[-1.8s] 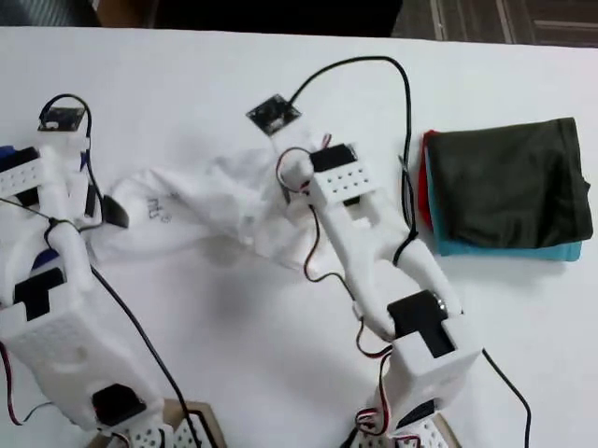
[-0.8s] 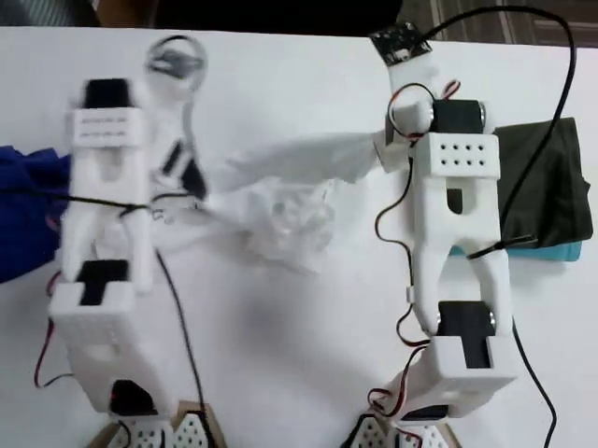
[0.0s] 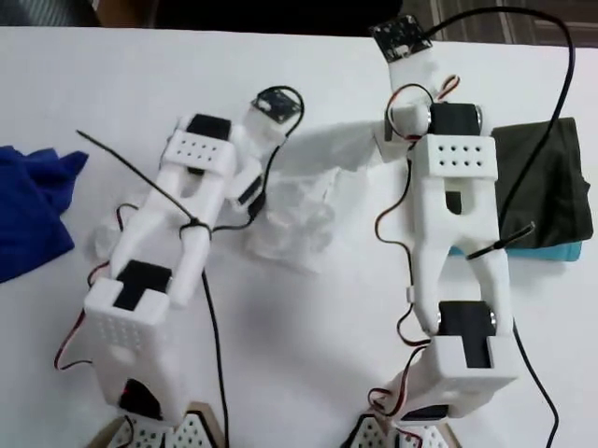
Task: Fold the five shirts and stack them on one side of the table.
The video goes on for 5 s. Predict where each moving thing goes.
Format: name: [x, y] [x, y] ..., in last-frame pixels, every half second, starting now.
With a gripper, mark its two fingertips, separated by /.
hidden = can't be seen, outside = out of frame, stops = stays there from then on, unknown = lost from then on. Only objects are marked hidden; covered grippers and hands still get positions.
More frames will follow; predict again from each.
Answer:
left gripper: [235, 211]/[254, 220] [171, 239]/[184, 245] [142, 234]/[177, 252] [186, 211]/[220, 223] [193, 246]/[223, 264] [178, 256]/[208, 274] [218, 247]/[243, 267] [233, 258]/[257, 282] [224, 268]/[249, 292] [235, 268]/[257, 288] [240, 265]/[249, 272]

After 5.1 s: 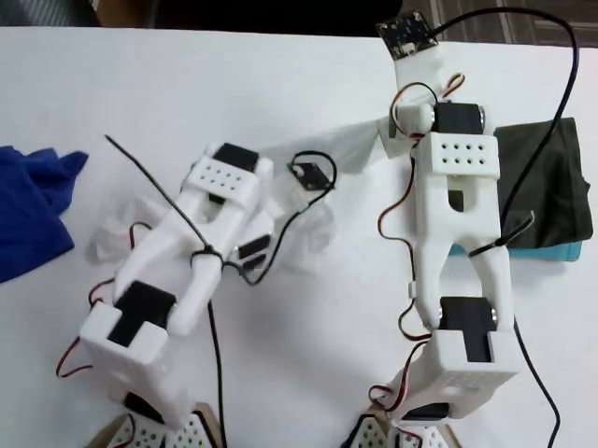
white printed T-shirt: [239, 203] [261, 188] [277, 176] [275, 206] [286, 311] [269, 255] [258, 222] [257, 206] [257, 212] [256, 233] [254, 253]
left gripper: [241, 264]/[247, 268] [183, 207]/[190, 210] [126, 156]/[136, 161] [67, 155]/[81, 162] [11, 208]/[15, 214] [67, 159]/[78, 164] [96, 111]/[107, 114] [112, 86]/[122, 89] [119, 104]/[128, 107] [117, 140]/[126, 143] [106, 202]/[114, 205]
right gripper: [399, 139]/[406, 136] [410, 99]/[418, 95] [433, 70]/[443, 61] [488, 82]/[499, 61] outside [392, 67]/[400, 57] [380, 72]/[388, 65] [377, 71]/[385, 67] [379, 88]/[387, 84] [376, 120]/[383, 117] [375, 197]/[383, 193]

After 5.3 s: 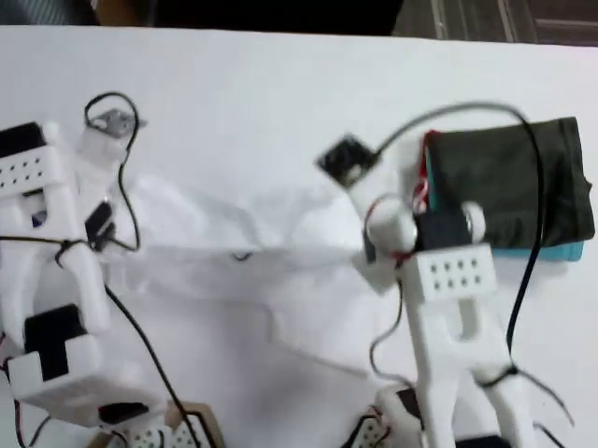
white printed T-shirt: [252, 265] [258, 267] [258, 267] [258, 267] [258, 265] [258, 254] stops
left gripper: [95, 250]/[104, 252] [117, 281]/[126, 286] [118, 273]/[152, 279] [115, 212]/[154, 215] [133, 223]/[174, 224] [115, 215]/[155, 212] [105, 235]/[145, 233] [99, 278]/[139, 277] [112, 288]/[154, 293] [111, 301]/[153, 306] [113, 261]/[154, 266]
right gripper: [376, 260]/[383, 257] [372, 315]/[379, 311] [370, 317]/[393, 304] [366, 240]/[398, 223] [346, 215]/[378, 201] [347, 190]/[380, 179] [353, 190]/[385, 180] [356, 204]/[389, 192] [357, 215]/[390, 203] [346, 237]/[377, 222] [297, 323]/[322, 301]

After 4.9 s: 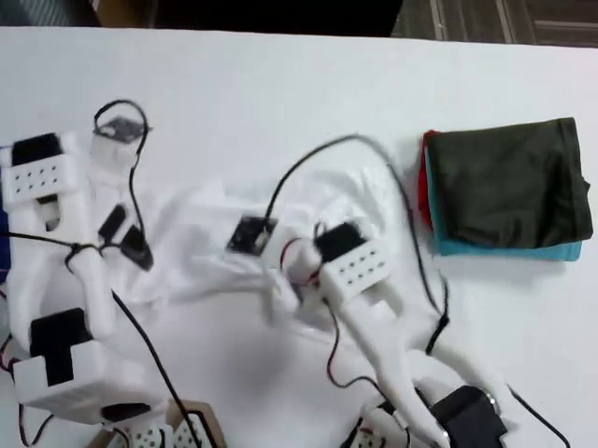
white printed T-shirt: [256, 250] [256, 250] [254, 245] [252, 240] [250, 236] stops
left gripper: [108, 265]/[149, 270] [133, 246]/[173, 252] [129, 248]/[169, 250] [125, 249]/[166, 248] [121, 250]/[163, 246] stops
right gripper: [301, 317]/[326, 294] [284, 347]/[305, 327] [288, 315]/[304, 300] [292, 283]/[303, 274] [294, 246]/[301, 243] [288, 205]/[296, 200] [282, 206]/[300, 194] [268, 227]/[289, 212] [307, 228]/[329, 215] [345, 235]/[368, 223] [354, 237]/[378, 225]

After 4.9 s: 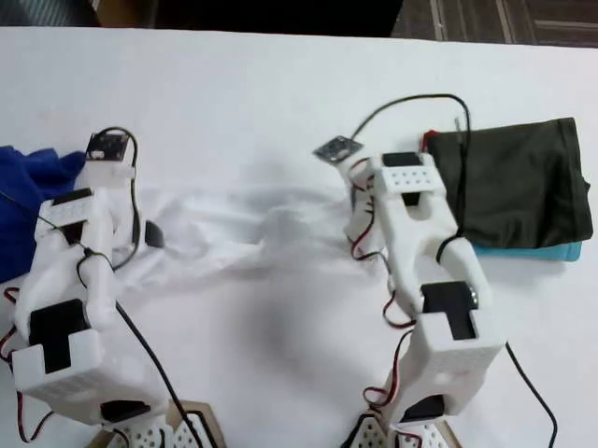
white printed T-shirt: [248, 235] [247, 235] [245, 235] [245, 235] [245, 237] [245, 239] [243, 240] [241, 241] [210, 244] [225, 236] [257, 233]
left gripper: [121, 250]/[163, 246] [112, 239]/[155, 235] [100, 245]/[143, 241] [101, 249]/[141, 246] [128, 249]/[142, 251] [126, 252]/[149, 257] [94, 259]/[136, 256] [108, 258]/[129, 259] [84, 254]/[95, 254] [132, 202]/[140, 205] [238, 198]/[245, 202]
right gripper: [356, 244]/[378, 232] [349, 210]/[376, 193] [363, 217]/[392, 199] [368, 219]/[397, 201] [368, 219]/[397, 201] [398, 220]/[429, 205] [398, 220]/[429, 205] [398, 226]/[429, 211] [421, 290]/[445, 283] [414, 343]/[437, 337] [412, 353]/[434, 346]

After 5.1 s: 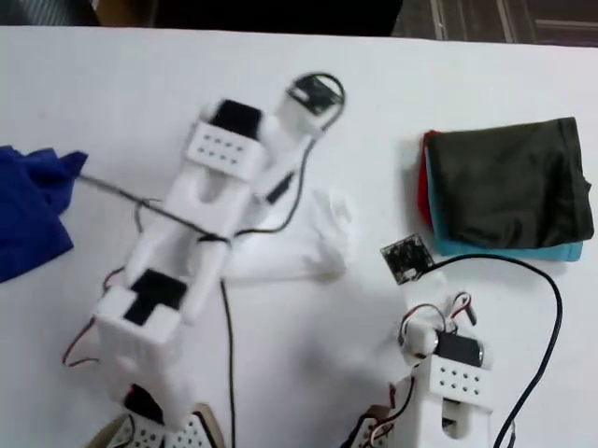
white printed T-shirt: [263, 233] [274, 233] [280, 232] [283, 233] [283, 233] [283, 233] [283, 234] [283, 234] [285, 239] [288, 246] [290, 247]
left gripper: [262, 201]/[268, 204] [290, 205]/[296, 208] [308, 211]/[315, 217] [248, 160]/[275, 167] [177, 197]/[206, 201] [108, 260]/[134, 259] [81, 287]/[105, 285] [82, 290]/[105, 288] stops
right gripper: [412, 353]/[435, 346] [412, 353]/[435, 346] [412, 353]/[435, 346] [412, 353]/[435, 346] [369, 295]/[394, 284] [316, 224]/[344, 207] [289, 199]/[318, 182] [281, 206]/[309, 191] [288, 230]/[314, 216] [293, 243]/[317, 228] [267, 209]/[291, 193]

